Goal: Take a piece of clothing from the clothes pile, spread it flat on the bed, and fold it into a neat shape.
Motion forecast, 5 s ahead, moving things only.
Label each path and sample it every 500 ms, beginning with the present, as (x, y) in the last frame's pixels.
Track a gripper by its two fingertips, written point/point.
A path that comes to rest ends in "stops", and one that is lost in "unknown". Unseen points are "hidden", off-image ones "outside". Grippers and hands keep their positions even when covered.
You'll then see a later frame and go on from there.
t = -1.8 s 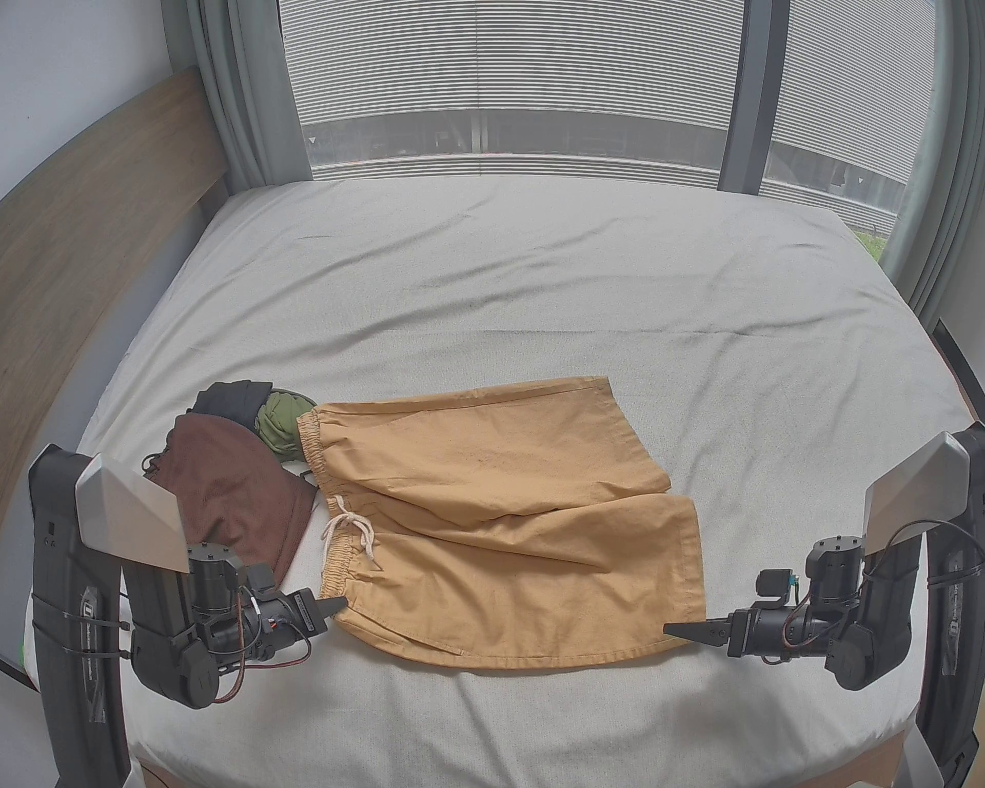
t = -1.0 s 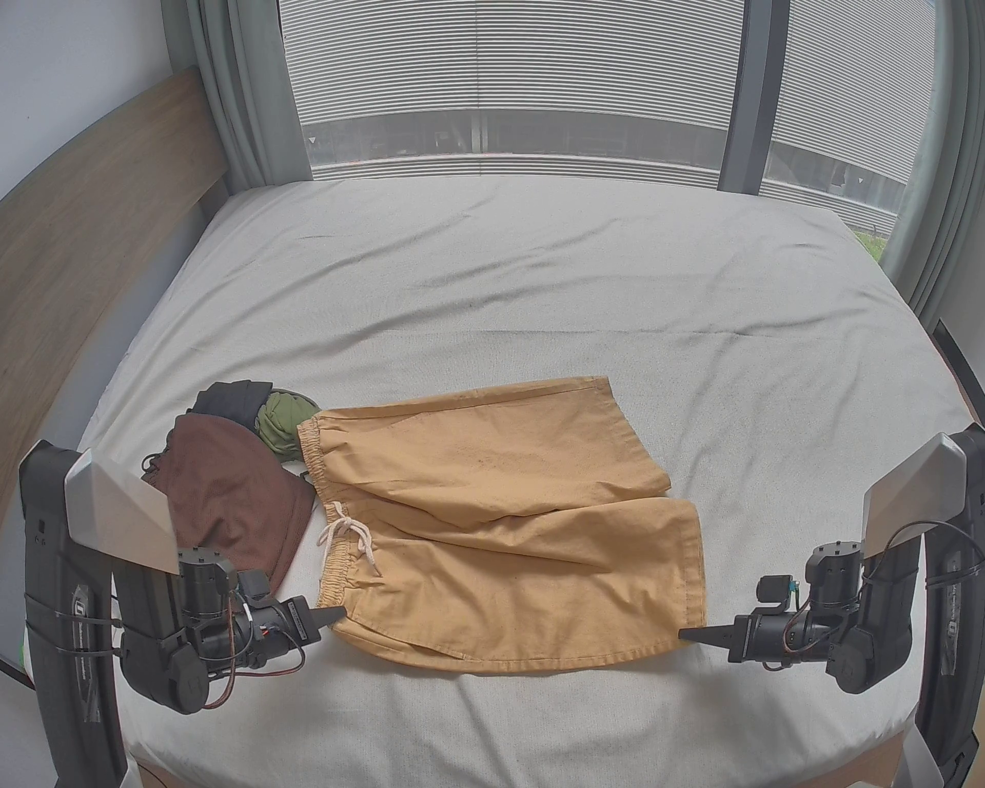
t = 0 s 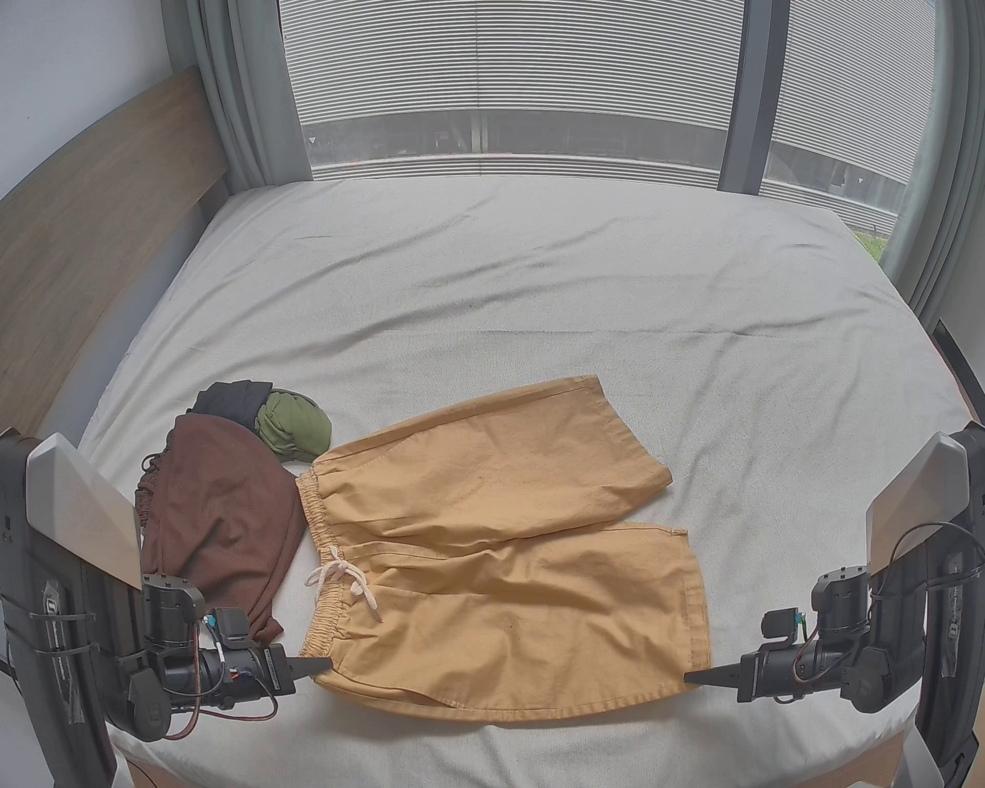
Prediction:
tan drawstring shorts: (499, 557) (497, 556) (496, 554) (497, 532) (503, 506) (506, 490) (504, 479) (502, 469) (497, 462) (491, 465) (485, 466)
robot's left gripper: (326, 663)/(329, 662) (328, 679)/(332, 679) (336, 662)/(339, 662) (333, 592)/(336, 592) (327, 551)/(330, 550) (322, 533)/(325, 532) (315, 512)/(318, 510) (310, 493)/(312, 490) (300, 488)/(302, 485) stops
robot's right gripper: (687, 673)/(689, 673) (690, 685)/(691, 684) (692, 641)/(694, 641) (697, 544)/(699, 544) (690, 491)/(692, 490) (683, 432)/(685, 433) (665, 379)/(667, 380) (642, 344)/(644, 345) (621, 328)/(623, 328) (618, 340)/(620, 341) (615, 340)/(617, 341)

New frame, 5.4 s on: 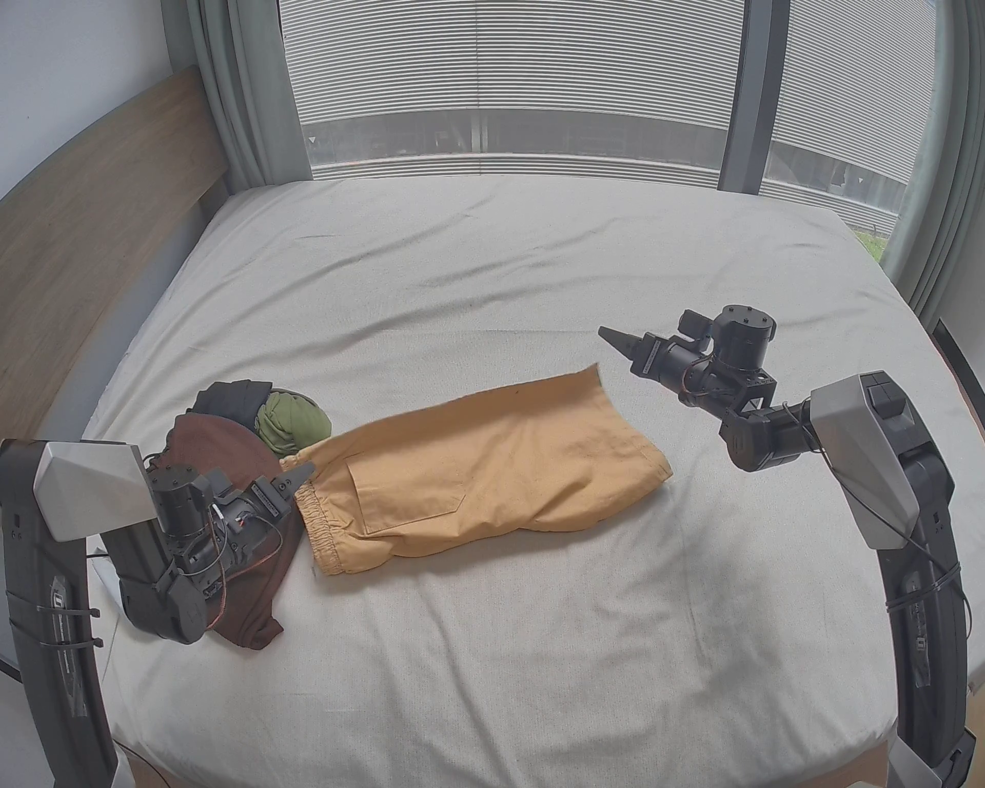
tan drawstring shorts: (479, 469) (477, 468) (477, 468) (477, 468) (477, 468) (477, 468) (478, 469) (482, 474) (509, 511) (543, 557) (549, 566)
robot's left gripper: (283, 494)/(310, 465) (274, 488)/(305, 455) (297, 500)/(330, 468) (320, 511)/(356, 482) (325, 519)/(365, 494) (325, 520)/(365, 495) (325, 519)/(365, 495) (323, 519)/(364, 494) (322, 518)/(361, 493) (324, 520)/(364, 495) (331, 532)/(372, 508)
robot's right gripper: (604, 328)/(631, 336) (603, 361)/(646, 373) (610, 430)/(652, 445) (606, 468)/(646, 487) (594, 486)/(634, 508) (566, 470)/(603, 495) (554, 474)/(585, 494) (573, 499)/(575, 500) (609, 544)/(611, 545) (647, 599)/(650, 600) (619, 627)/(665, 636)

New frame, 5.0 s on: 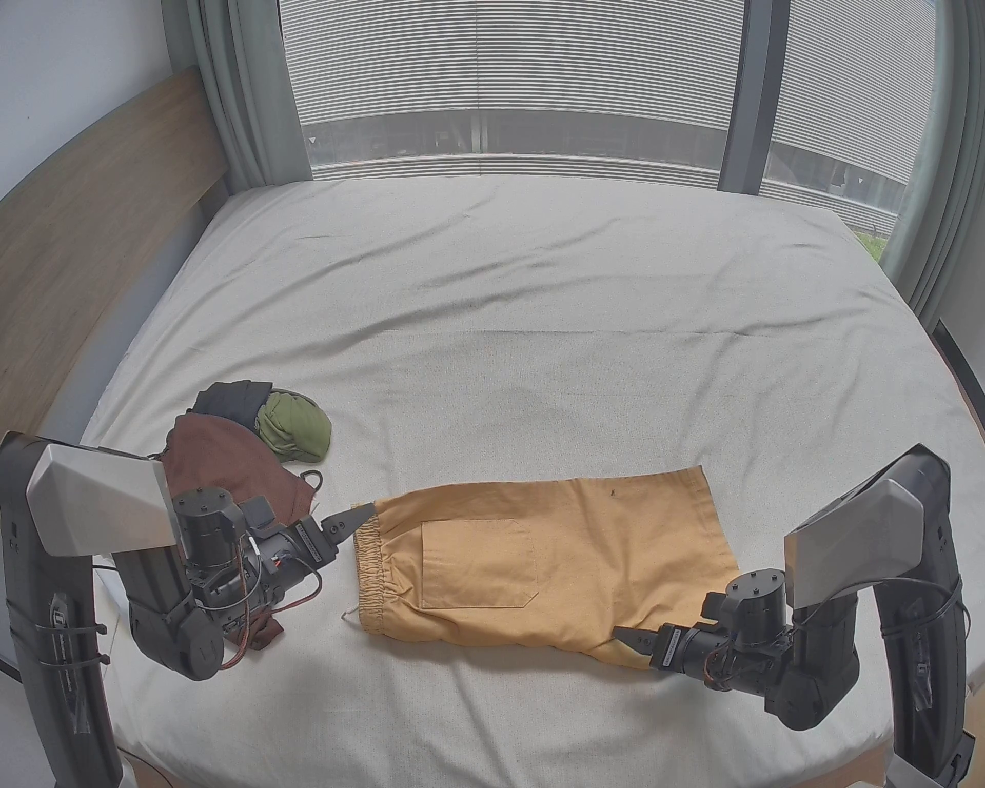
tan drawstring shorts: (549, 566) (549, 566) (549, 566) (549, 566) (541, 568) (531, 569) (507, 571) (502, 570) (523, 569) (542, 568) (559, 566)
robot's left gripper: (331, 532)/(372, 508) (337, 552)/(378, 529) (347, 571)/(390, 548) (379, 582)/(421, 557) (396, 569)/(418, 554) (387, 568)/(392, 565) (340, 552)/(344, 549) (336, 546)/(340, 543) (397, 556)/(402, 554) (452, 547)/(457, 544) (480, 538)/(485, 535)
robot's right gripper: (619, 627)/(665, 636) (582, 683)/(636, 681) (555, 634)/(604, 629) (556, 600)/(603, 597) (559, 594)/(606, 592) (561, 596)/(607, 594) (561, 595)/(608, 593) (562, 593)/(609, 592) (577, 578)/(622, 580) (591, 562)/(634, 567) (601, 548)/(642, 555)

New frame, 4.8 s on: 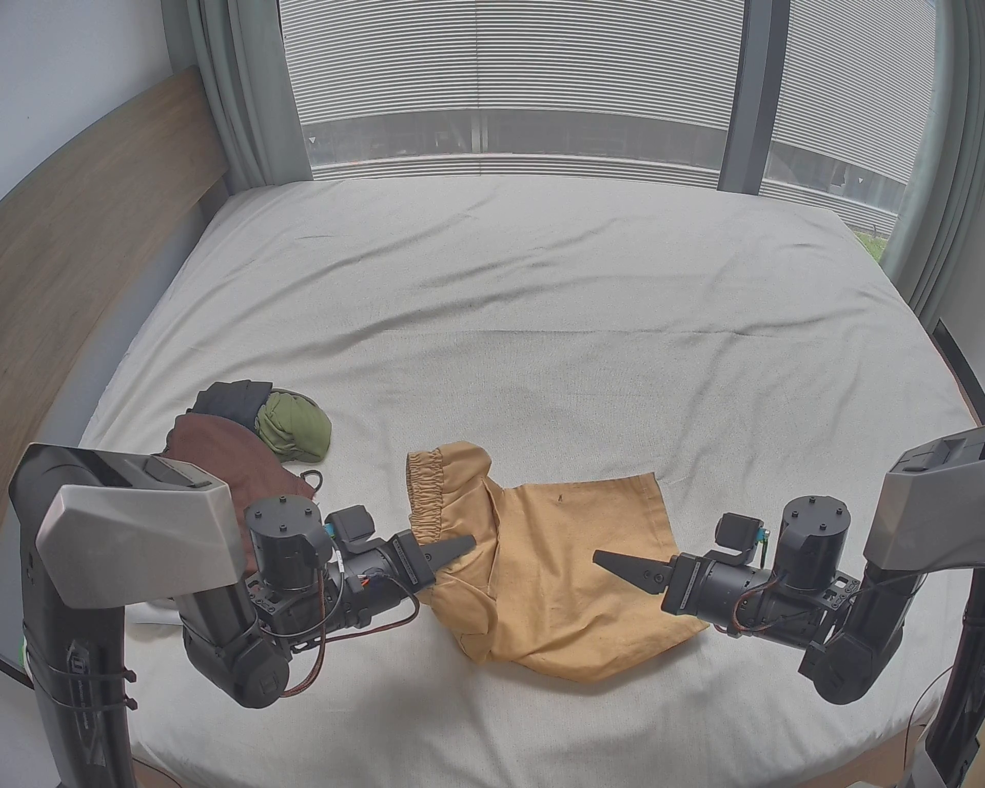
tan drawstring shorts: (552, 566) (568, 565) (583, 566) (594, 569) (596, 573) stops
robot's left gripper: (466, 542)/(471, 539) (509, 531)/(514, 528) (537, 535)/(542, 532) (586, 546)/(590, 543) (590, 548)/(595, 545) (581, 545)/(626, 519) (535, 555)/(579, 529) (426, 571)/(471, 563) (327, 567)/(376, 596) (305, 585)/(354, 621) (307, 593)/(355, 628)
robot's right gripper: (598, 552)/(640, 558) (611, 529)/(652, 539) (624, 511)/(663, 523) (633, 496)/(670, 510) (640, 484)/(676, 499) (640, 483)/(676, 499) (637, 493)/(674, 508) (630, 508)/(668, 520) (633, 519)/(672, 527) (662, 553)/(705, 552) (663, 577)/(705, 578)

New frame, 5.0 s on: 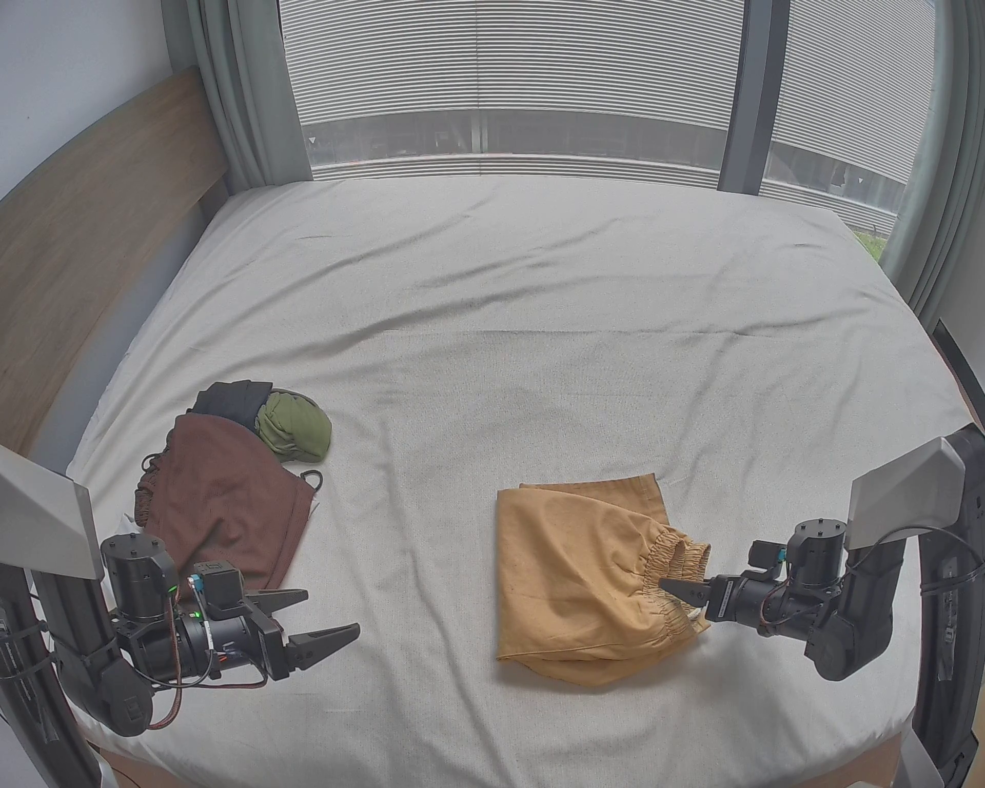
tan drawstring shorts: (597, 580) (597, 580) (590, 580) (587, 577) (581, 560) (570, 523) (559, 485) (543, 441) (527, 406) (511, 388) (527, 416)
robot's right gripper: (663, 577)/(705, 578) (635, 586)/(672, 593) (611, 573)/(646, 583) (630, 577)/(635, 579) (618, 538)/(623, 540) (599, 485)/(604, 487) (585, 455)/(590, 457) (569, 404)/(574, 407) (552, 361)/(557, 366) (535, 347)/(540, 352) (544, 388)/(549, 393)

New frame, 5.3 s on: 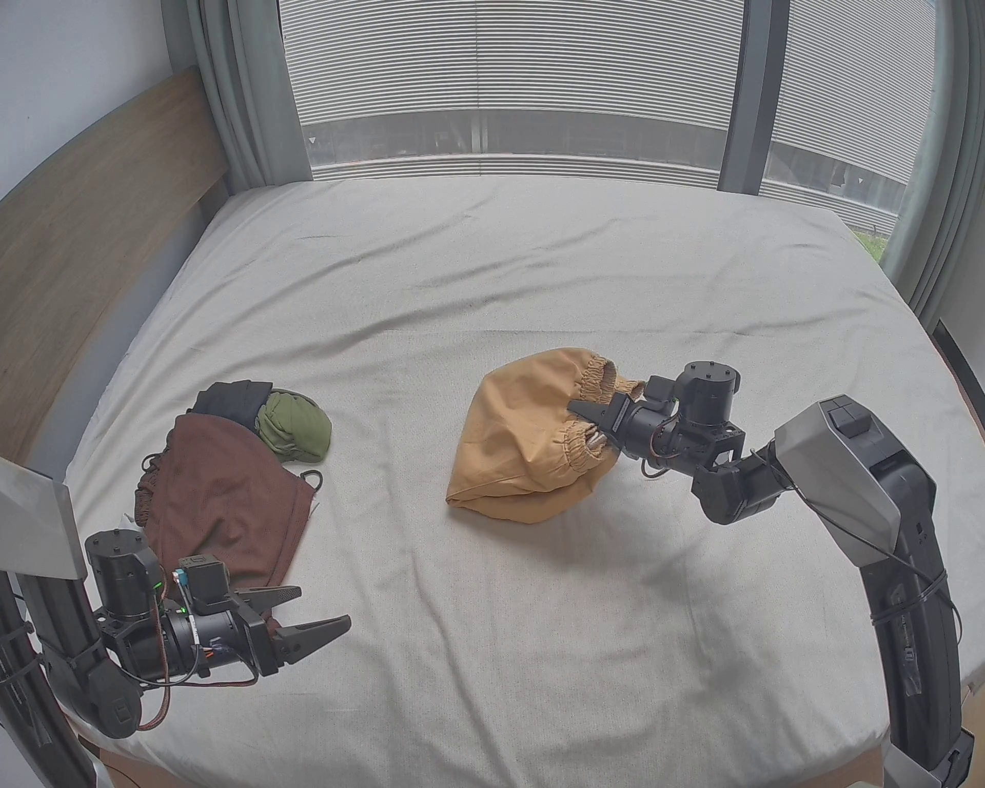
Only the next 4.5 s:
tan drawstring shorts: (537, 436) (539, 444) (545, 451) stops
robot's left gripper: (299, 589)/(346, 620) (299, 588)/(346, 619) (299, 587)/(345, 618) (298, 584)/(345, 615) (298, 582)/(344, 612) (294, 580)/(341, 610) (293, 559)/(336, 586) (266, 520)/(298, 565) (189, 587)/(195, 669) (120, 691)/outside
robot's right gripper: (571, 403)/(576, 407) (579, 416)/(584, 420) (579, 411)/(611, 432) (624, 375)/(657, 400) (566, 358)/(606, 382) (573, 424)/(612, 441) (592, 397)/(633, 417) (715, 306)/(755, 326) (952, 345)/(951, 351) (977, 600)/outside

